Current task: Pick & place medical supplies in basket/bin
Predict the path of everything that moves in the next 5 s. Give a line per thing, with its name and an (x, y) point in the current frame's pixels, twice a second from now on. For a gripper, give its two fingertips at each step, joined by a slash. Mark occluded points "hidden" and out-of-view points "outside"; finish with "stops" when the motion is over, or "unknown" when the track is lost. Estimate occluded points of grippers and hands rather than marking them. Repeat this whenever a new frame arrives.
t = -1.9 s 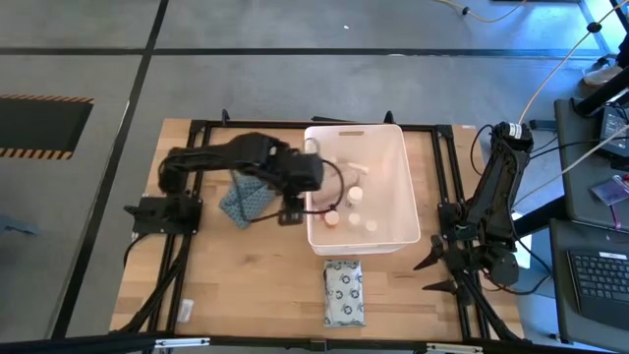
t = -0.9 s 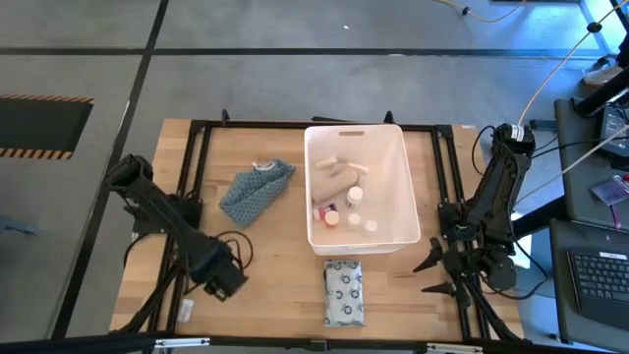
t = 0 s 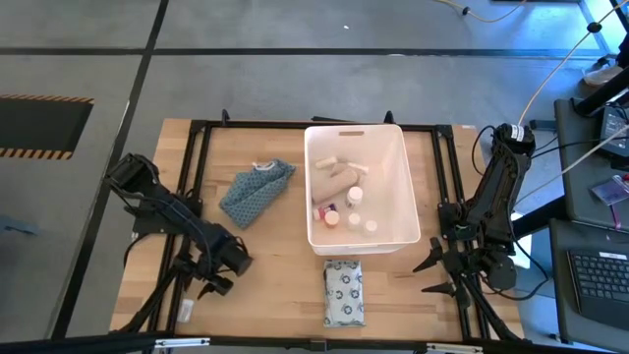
small clear plastic bottle: (185, 311) (185, 311) (185, 311) (185, 311) (185, 311) (183, 311) (182, 310) (184, 309) (186, 310) (184, 310) (206, 328)
robot's left gripper: (187, 292)/(198, 300) (184, 295)/(195, 302) (182, 296)/(193, 303) (181, 298)/(193, 305) (181, 299)/(193, 306) (181, 300)/(192, 306) (181, 296)/(190, 304) (181, 297)/(190, 304) (181, 303)/(190, 310) (185, 302)/(195, 308) (189, 308)/(198, 314)

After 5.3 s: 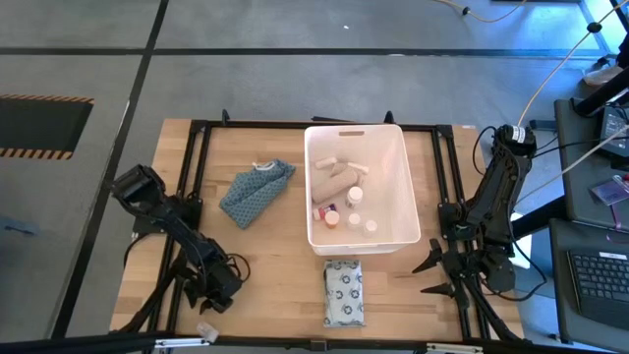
small clear plastic bottle: (207, 332) (207, 332) (207, 332) (207, 332) (207, 332) hidden hidden hidden hidden hidden (270, 268)
robot's left gripper: (192, 305)/(199, 311) (197, 290)/(203, 295) (253, 261)/(255, 265) (266, 292)/(259, 302) (262, 313)/(249, 327) (234, 330)/(224, 346) (221, 330)/(212, 345) (218, 330)/(210, 345) (216, 328)/(210, 340) (221, 319)/(217, 331) (281, 257)/(281, 271)
robot's right gripper: (420, 292)/(412, 273) (420, 292)/(412, 273) (420, 291)/(412, 272) (416, 283)/(410, 264) (415, 281)/(410, 262) (414, 275)/(410, 257) stops

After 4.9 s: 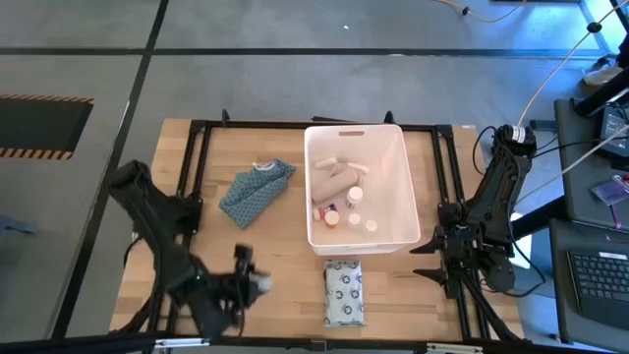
small clear plastic bottle: (258, 282) (318, 209) (325, 209) (332, 209) (338, 208) (336, 210) (334, 212) (331, 214) stops
robot's left gripper: (269, 277)/(267, 290) (327, 204)/(328, 218) (343, 227)/(338, 239) (346, 209)/(342, 219) (347, 208)/(341, 218) (344, 211)/(338, 220) (342, 212)/(338, 220) (339, 215)/(335, 223) stops
robot's right gripper: (413, 271)/(410, 252) (413, 271)/(410, 252) (426, 291)/(416, 274) (435, 274)/(428, 250) (421, 265)/(411, 241) (388, 241)/(380, 220) (372, 233)/(360, 214) (365, 231)/(354, 210) (351, 217)/(345, 195) (340, 224)/(332, 204) (339, 226)/(330, 207)

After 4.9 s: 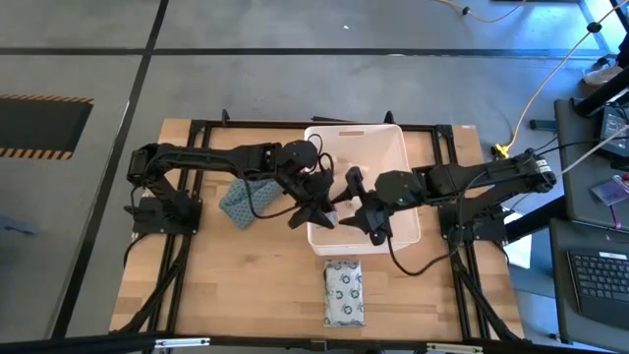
small clear plastic bottle: (329, 217) (330, 216) (331, 215) (332, 214) (336, 204) (344, 189) (350, 183) hidden hidden hidden hidden
robot's left gripper: (337, 218)/(333, 227) (339, 218)/(335, 226) (340, 217)/(336, 226) (341, 216)/(335, 227) (334, 184)/(328, 196) (316, 154)/(313, 168) (310, 167)/(308, 180) (309, 166)/(307, 179) stops
robot's right gripper: (339, 223)/(330, 204) (337, 228)/(328, 210) (335, 226)/(328, 213) (334, 222)/(330, 213) (338, 222)/(333, 212) (348, 184)/(349, 173) (359, 194)/(360, 185) (360, 204)/(362, 196) (356, 207)/(358, 199) (355, 211)/(358, 204) (356, 215)/(358, 207)

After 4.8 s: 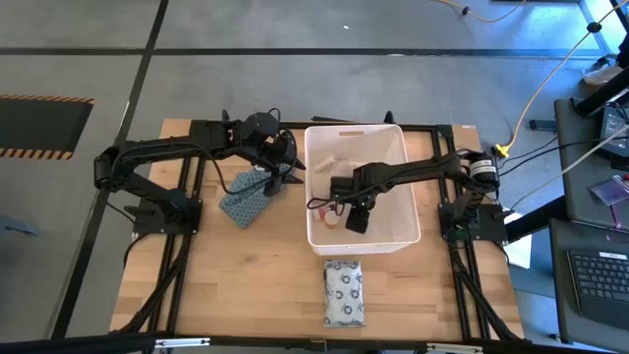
robot's left gripper: (305, 170)/(303, 182) (306, 170)/(303, 182) (306, 170)/(303, 182) (304, 173)/(301, 185) (298, 207)/(291, 221) (283, 251)/(272, 263) (280, 277)/(270, 291) (286, 295)/(276, 309) (301, 302)/(293, 315) (313, 288)/(310, 301) (324, 291)/(322, 304)
robot's right gripper: (357, 215)/(359, 207) (355, 216)/(358, 206) (356, 217)/(361, 203) (362, 189)/(371, 176) (385, 246)/(379, 227) (387, 315)/(388, 300) (365, 323)/(373, 313) (357, 317)/(367, 309) (357, 319)/(367, 310) (357, 313)/(367, 306) (358, 307)/(368, 299)

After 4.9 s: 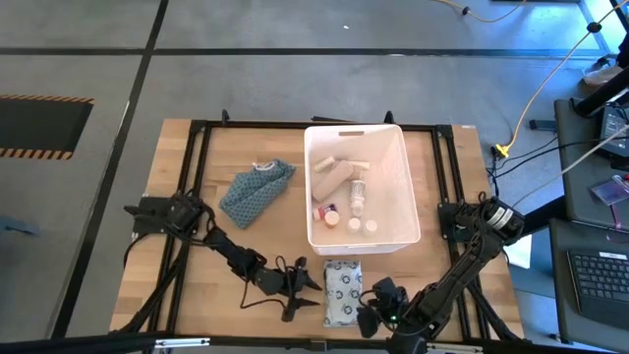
patterned wipes packet: (344, 293) (343, 293) (342, 293) (342, 293) (343, 293) (343, 293) (343, 291) (343, 291) (343, 295) (336, 307) (321, 322)
robot's left gripper: (322, 291)/(319, 304) (324, 290)/(322, 304) (324, 290)/(322, 303) (324, 290)/(322, 303) (324, 290)/(322, 303) (326, 285)/(325, 298) (326, 284)/(325, 297) (325, 286)/(323, 299) (328, 281)/(326, 294) (324, 296)/(317, 309) (304, 299)/(294, 314)
robot's right gripper: (356, 309)/(366, 302) (360, 303)/(371, 297) (356, 299)/(366, 294) (352, 306)/(364, 298) (347, 298)/(362, 289) (342, 294)/(354, 288) (336, 292)/(348, 285) (337, 296)/(348, 287) (339, 296)/(345, 289) (332, 318)/(335, 307) (317, 329)/(318, 317)

